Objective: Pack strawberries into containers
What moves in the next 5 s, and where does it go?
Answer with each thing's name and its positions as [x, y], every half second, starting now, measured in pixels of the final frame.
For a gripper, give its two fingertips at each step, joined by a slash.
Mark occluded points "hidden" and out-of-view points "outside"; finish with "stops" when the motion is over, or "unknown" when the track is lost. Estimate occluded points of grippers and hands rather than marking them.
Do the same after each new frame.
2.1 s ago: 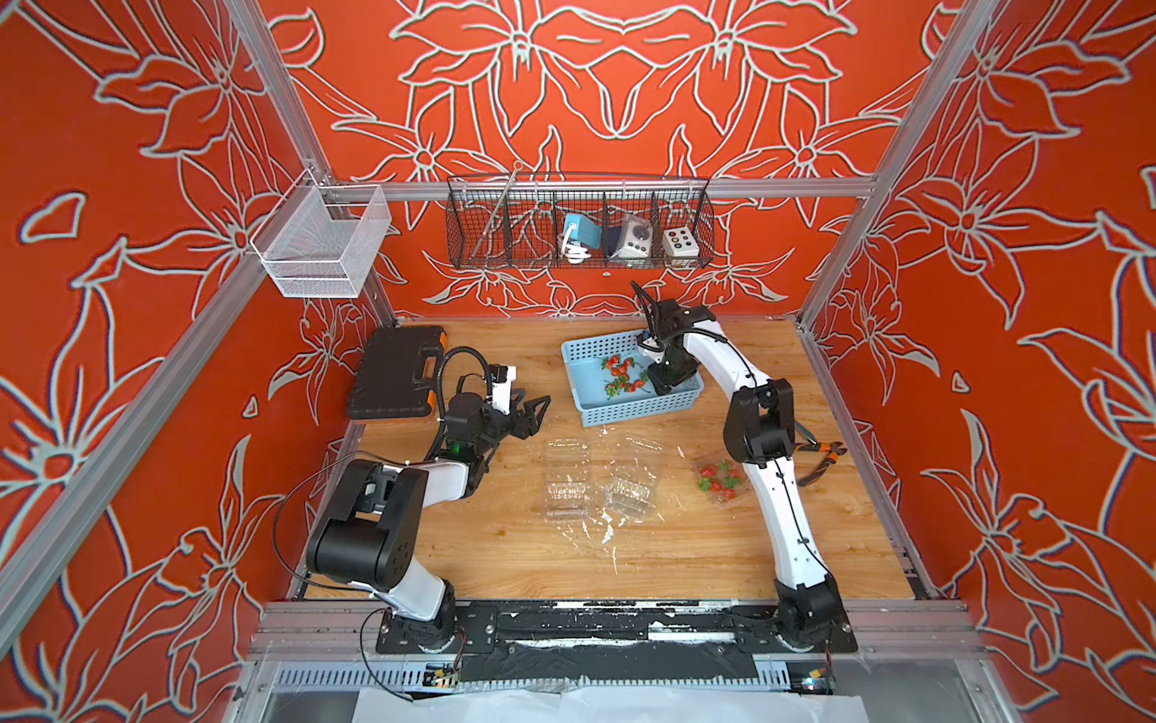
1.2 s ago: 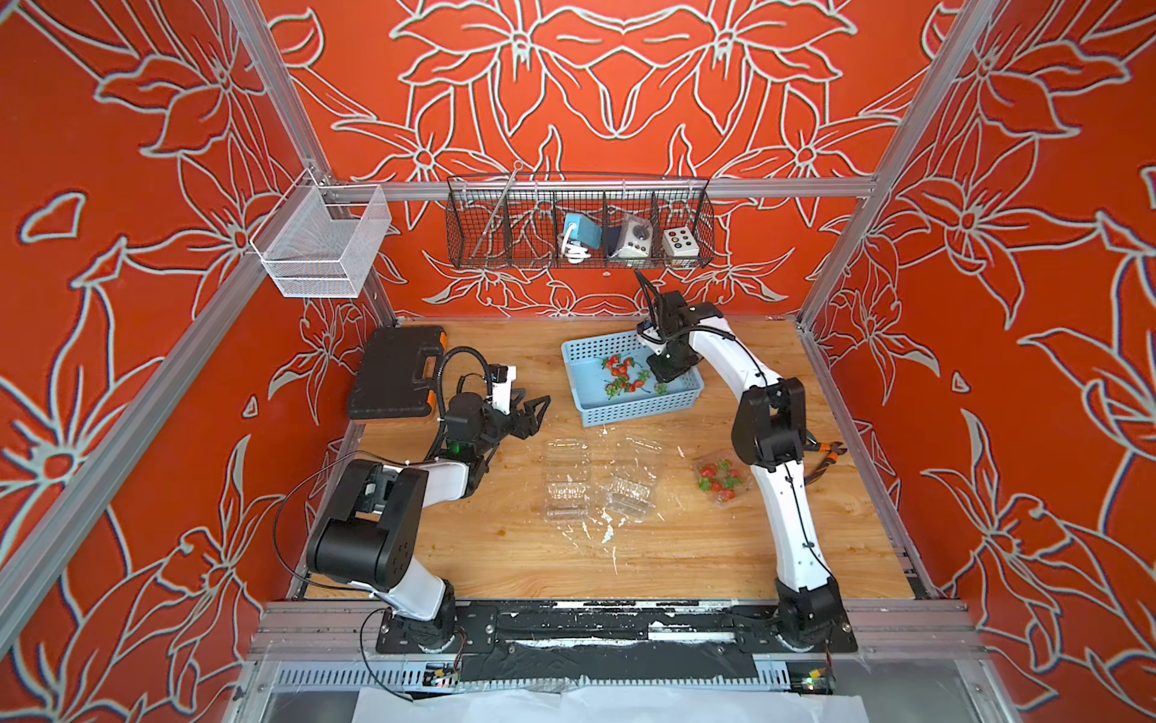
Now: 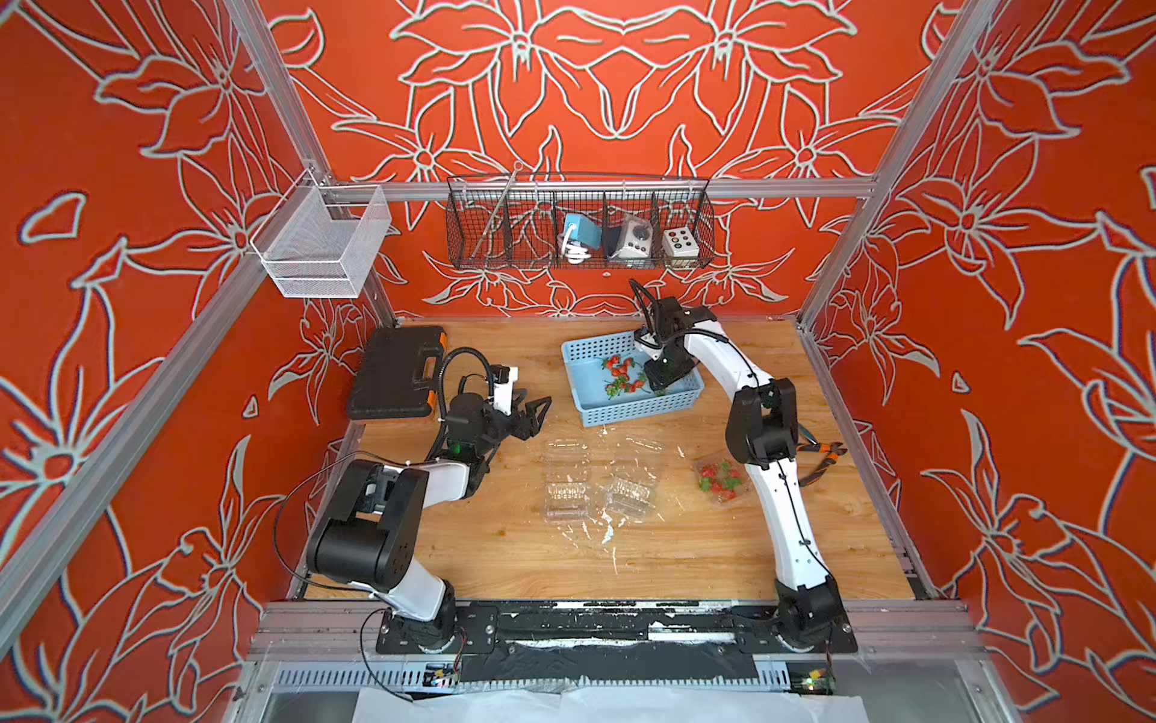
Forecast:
right gripper: [650, 383]/[659, 392] [650, 385]/[659, 392] [650, 381]/[659, 389] [650, 374]/[659, 381] [650, 377]/[659, 385] [649, 385]/[658, 393] [651, 386]/[659, 392] [654, 377]/[661, 382] [651, 386]/[659, 391] [640, 411]/[649, 418] [627, 437]/[638, 445]

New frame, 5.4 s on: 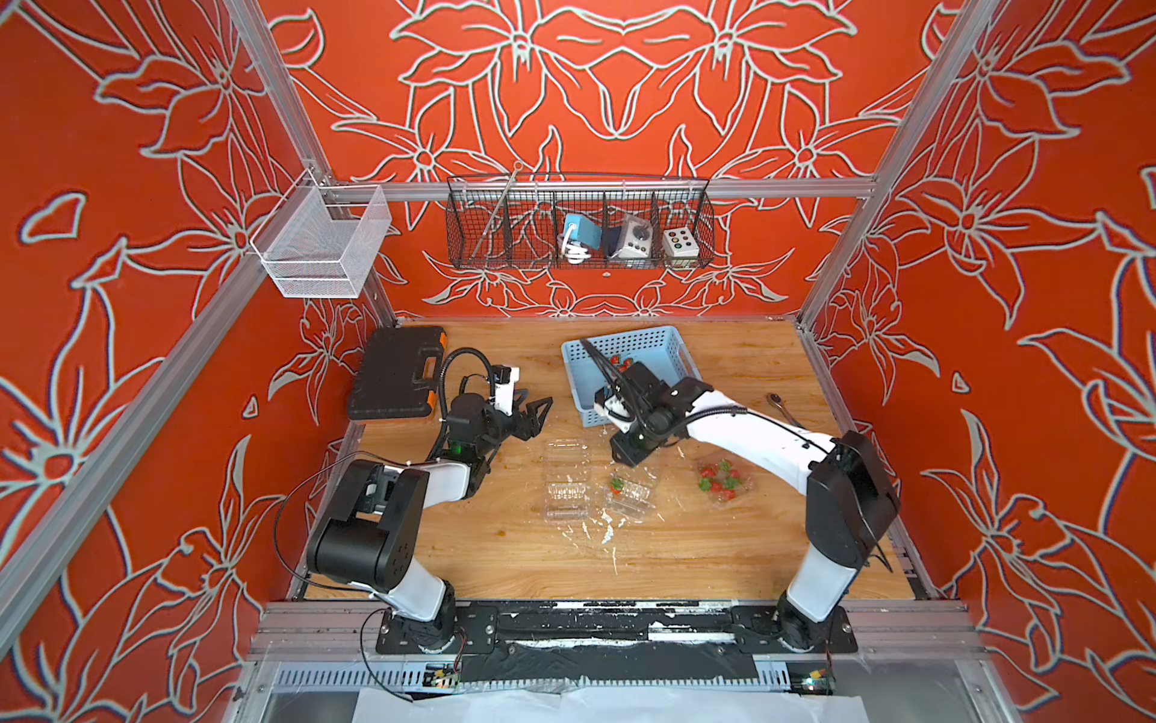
right gripper: [616, 457]/[629, 466] [623, 423]/[634, 431] [629, 388]/[639, 396] [635, 374]/[644, 381] [639, 373]/[648, 380] [647, 372]/[656, 379] stops

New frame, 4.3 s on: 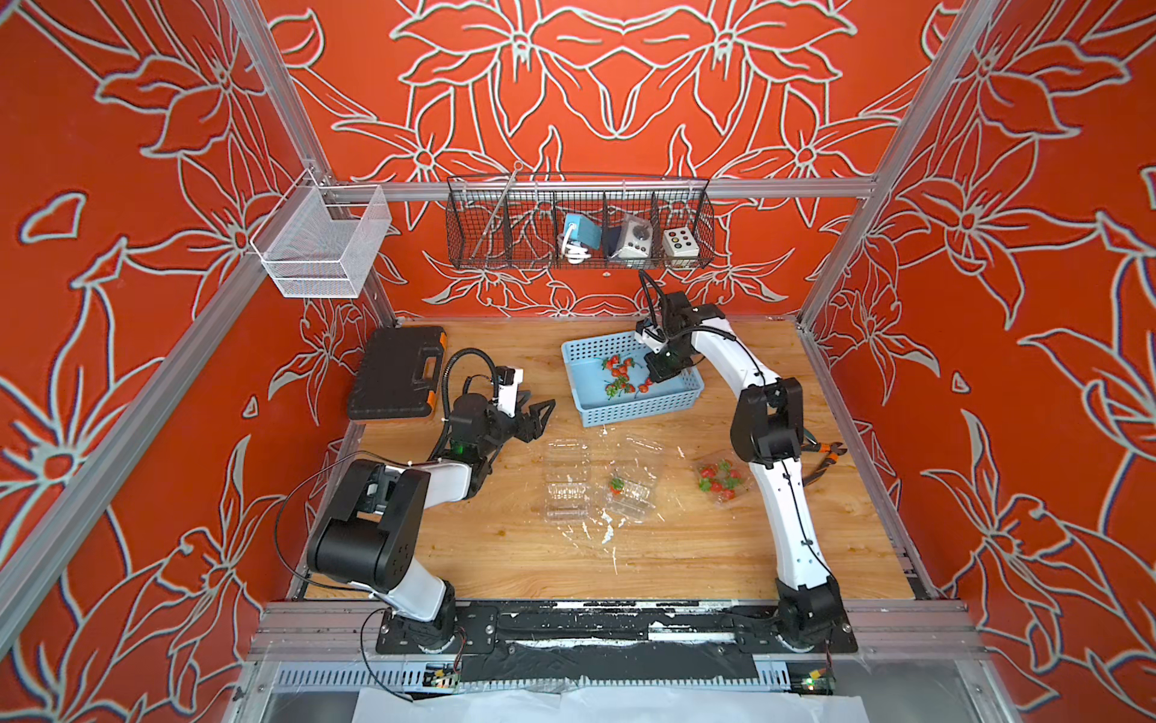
red strawberry: [650, 381] [648, 372] [647, 392] [642, 469] [634, 494] stops
right gripper: [648, 376]/[656, 383] [648, 369]/[656, 376] [647, 387]/[654, 396] [642, 463]/[649, 474] [631, 476]/[641, 485] [630, 424]/[640, 435] [640, 380]/[649, 387] [636, 383]/[645, 391] [638, 385]/[645, 392] [638, 385]/[645, 390] [650, 376]/[657, 383]

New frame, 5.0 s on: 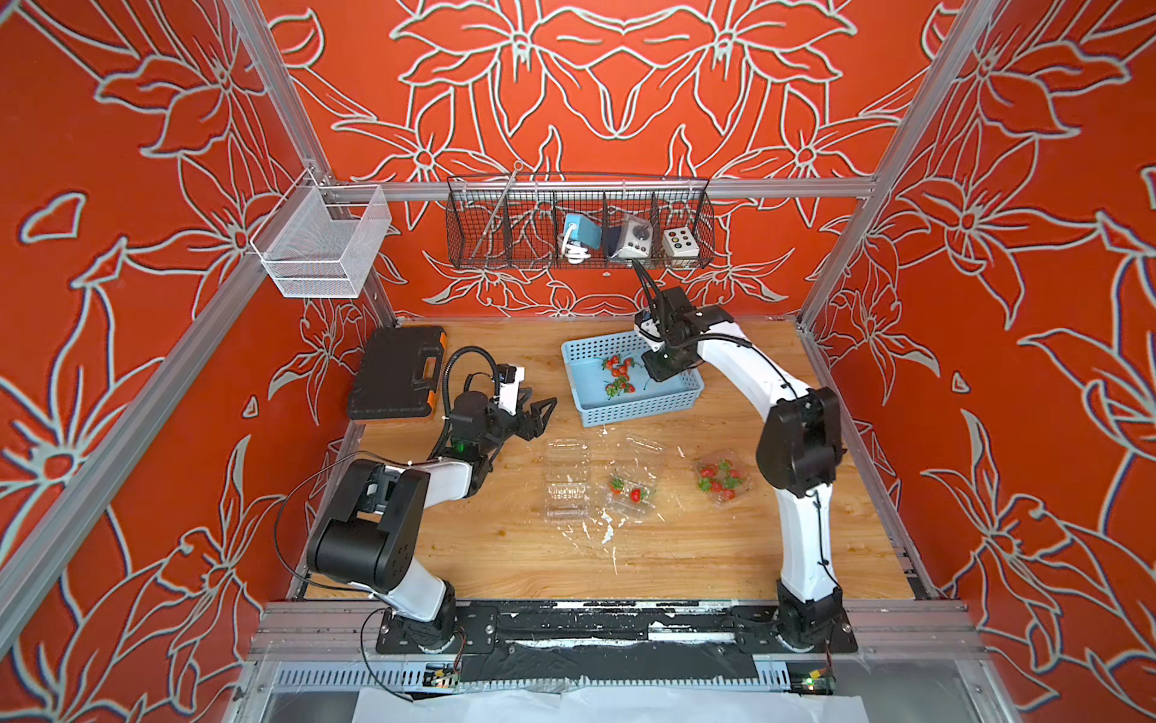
right gripper: [650, 376]/[657, 383] [646, 446]/[653, 454] [632, 483]/[640, 490] [619, 466]/[630, 474] [623, 410]/[634, 419] [623, 386]/[634, 394] [621, 389]/[630, 395] [625, 388]/[633, 393] [631, 399]/[639, 404] [638, 428]/[645, 435] [630, 480]/[639, 488]

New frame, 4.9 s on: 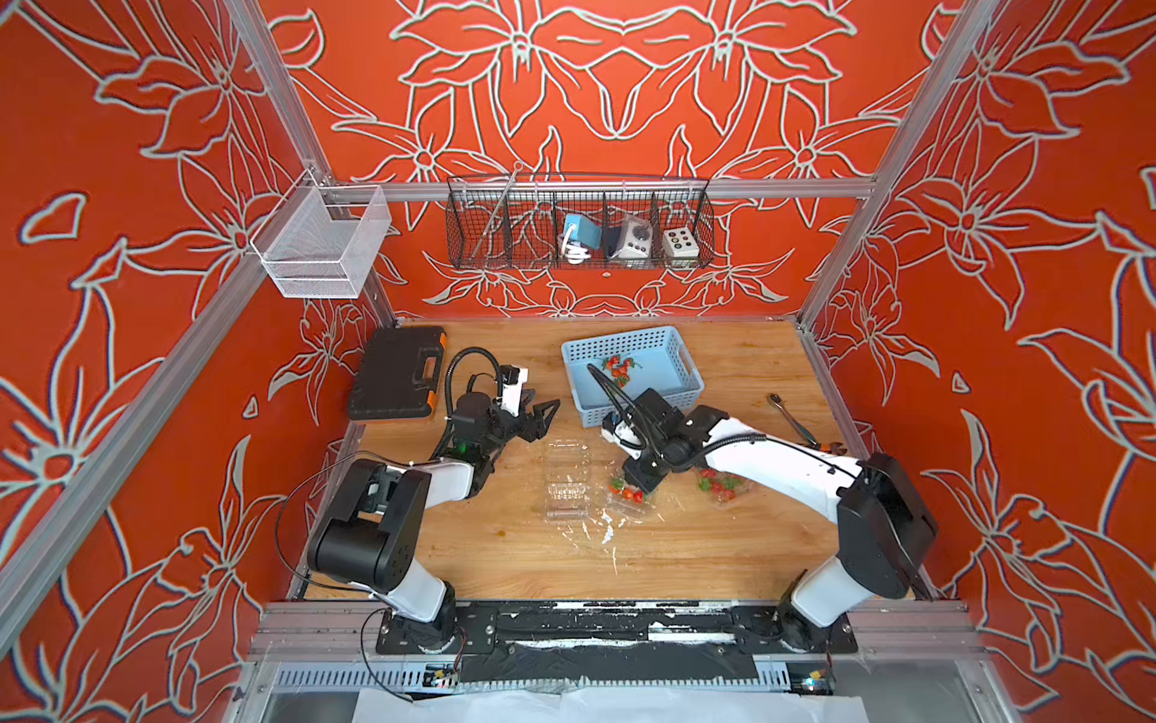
right gripper: [630, 483]/[639, 490] [627, 470]/[638, 479] [625, 431]/[637, 439] [618, 385]/[629, 393] [605, 389]/[615, 396] [605, 390]/[616, 397] [607, 386]/[617, 393] stops

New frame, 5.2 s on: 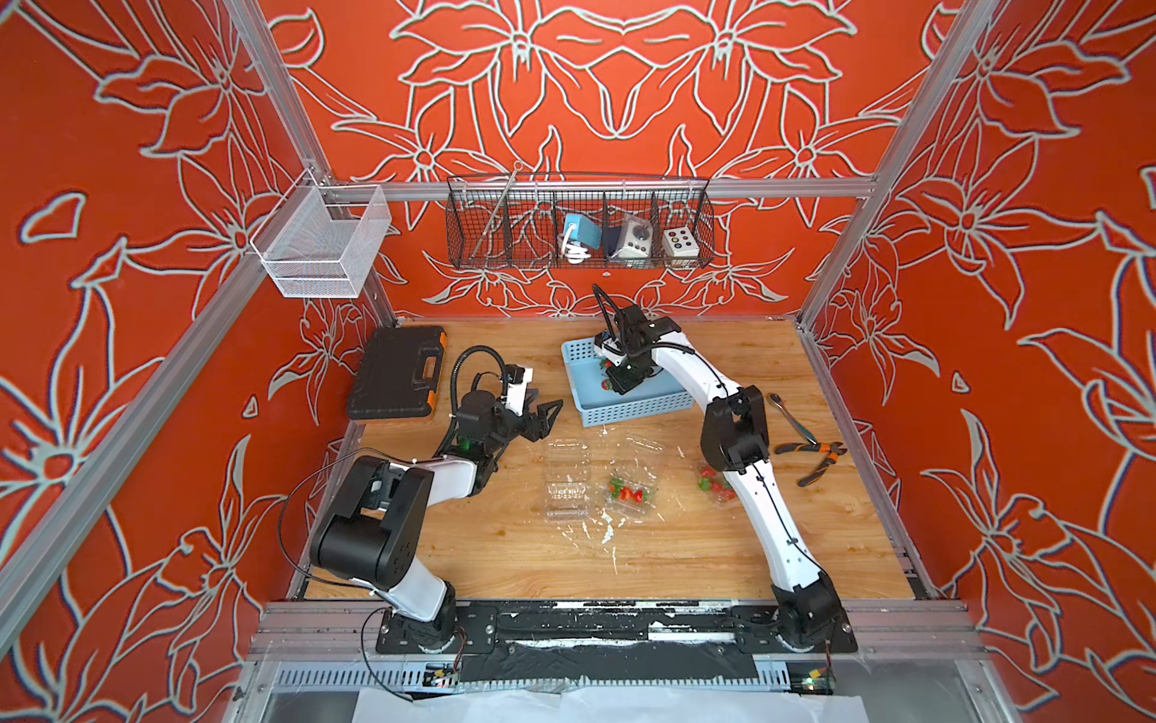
leafy strawberry: [607, 383] [607, 374] [620, 421] [627, 477] [630, 488] stops
right gripper: [607, 380]/[614, 389] [607, 371]/[614, 380] [621, 416]/[628, 426] [629, 471]/[636, 482] [630, 483]/[639, 495] [633, 442]/[645, 455] [633, 370]/[643, 379] [621, 362]/[630, 371] [620, 364]/[629, 373] [623, 369]/[632, 376] [636, 358]/[643, 367]

